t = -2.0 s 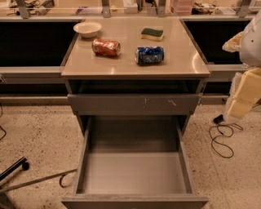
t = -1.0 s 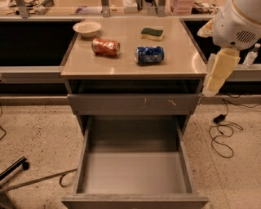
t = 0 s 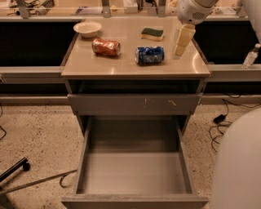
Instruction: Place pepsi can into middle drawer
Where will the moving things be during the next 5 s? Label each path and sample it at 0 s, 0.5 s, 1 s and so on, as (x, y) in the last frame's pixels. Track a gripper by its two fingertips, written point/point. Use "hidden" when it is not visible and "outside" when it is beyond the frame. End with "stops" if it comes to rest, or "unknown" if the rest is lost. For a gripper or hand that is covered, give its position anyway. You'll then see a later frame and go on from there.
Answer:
robot gripper with yellow fingers: (175, 58)/(168, 7) (177, 61)/(173, 11) (176, 63)/(176, 14) (170, 64)/(172, 16) (157, 63)/(155, 18) (148, 64)/(145, 23) (148, 62)/(146, 20) (146, 64)/(146, 24) (144, 65)/(145, 28) (143, 66)/(145, 32) (144, 69)/(146, 37)

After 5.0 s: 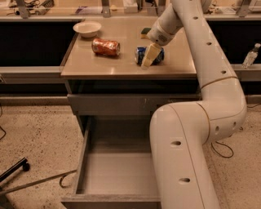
blue pepsi can: (150, 55) (149, 55) (149, 56) (156, 54) (166, 47) (166, 51) (175, 57) (171, 75) (168, 93) (163, 112) (156, 123)
robot gripper with yellow fingers: (144, 69)/(146, 37) (143, 67)/(146, 42) (140, 64)/(144, 47) (148, 62)/(149, 44) (158, 57)/(157, 37) (158, 61)/(158, 40) (166, 67)/(166, 44) (164, 85)/(163, 63) (161, 103)/(159, 82) (157, 121)/(155, 101) (149, 132)/(148, 112)

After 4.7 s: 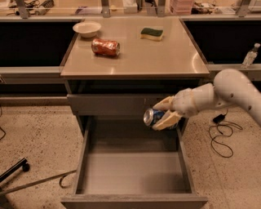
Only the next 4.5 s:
blue pepsi can: (161, 119) (153, 125) (151, 130) (151, 135) (147, 142) (143, 147) (142, 149) (141, 152) (139, 153) (138, 153)
robot gripper with yellow fingers: (154, 128)/(153, 108) (146, 134)/(146, 115) (143, 139)/(145, 120) (143, 144)/(146, 126) (139, 149)/(143, 133) (136, 153)/(140, 138) (135, 156)/(139, 141) (134, 159)/(138, 144) (133, 160)/(137, 144) (132, 160)/(136, 145)

